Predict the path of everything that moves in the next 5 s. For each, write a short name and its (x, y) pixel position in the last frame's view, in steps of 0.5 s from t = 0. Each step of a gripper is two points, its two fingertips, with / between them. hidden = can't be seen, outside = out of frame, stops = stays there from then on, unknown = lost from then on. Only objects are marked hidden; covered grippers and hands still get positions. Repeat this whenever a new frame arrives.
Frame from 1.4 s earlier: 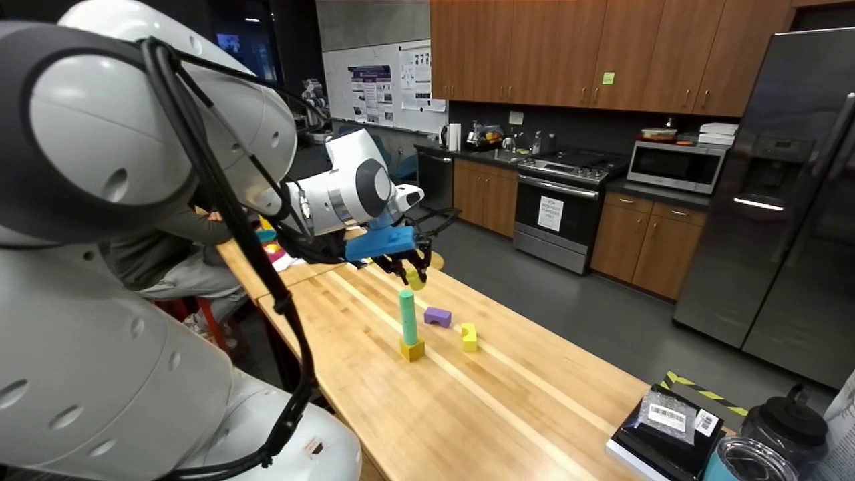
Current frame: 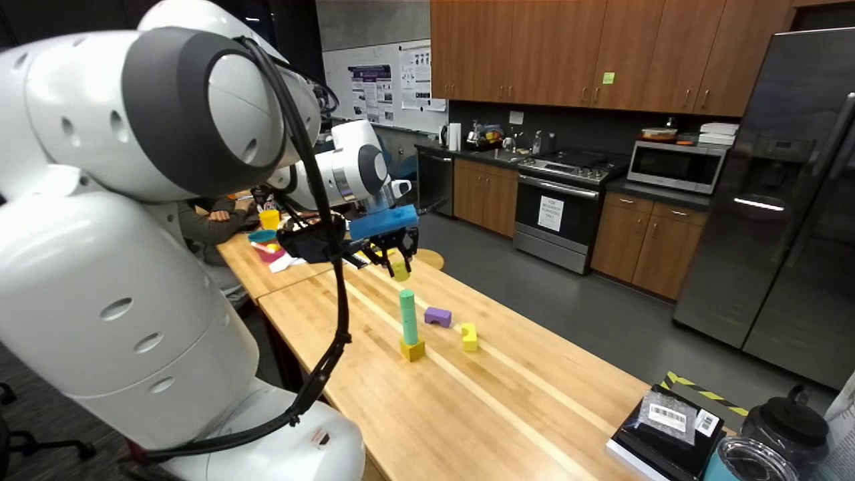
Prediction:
yellow cylinder block: (399, 270) (399, 274) (400, 277) (401, 280) (402, 282) stops

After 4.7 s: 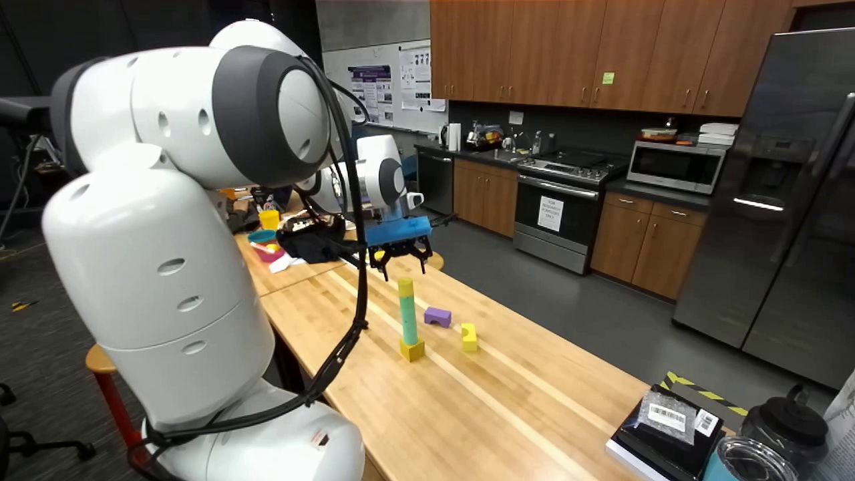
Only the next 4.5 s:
gripper: (423, 274)/(389, 281) (420, 261)/(387, 270) (411, 257)/(379, 267) (404, 259)/(372, 270) (394, 262)/(363, 274) (388, 264)/(359, 277) (392, 249)/(365, 264) (404, 244)/(377, 258) (411, 248)/(384, 262) (411, 249)/(383, 262)

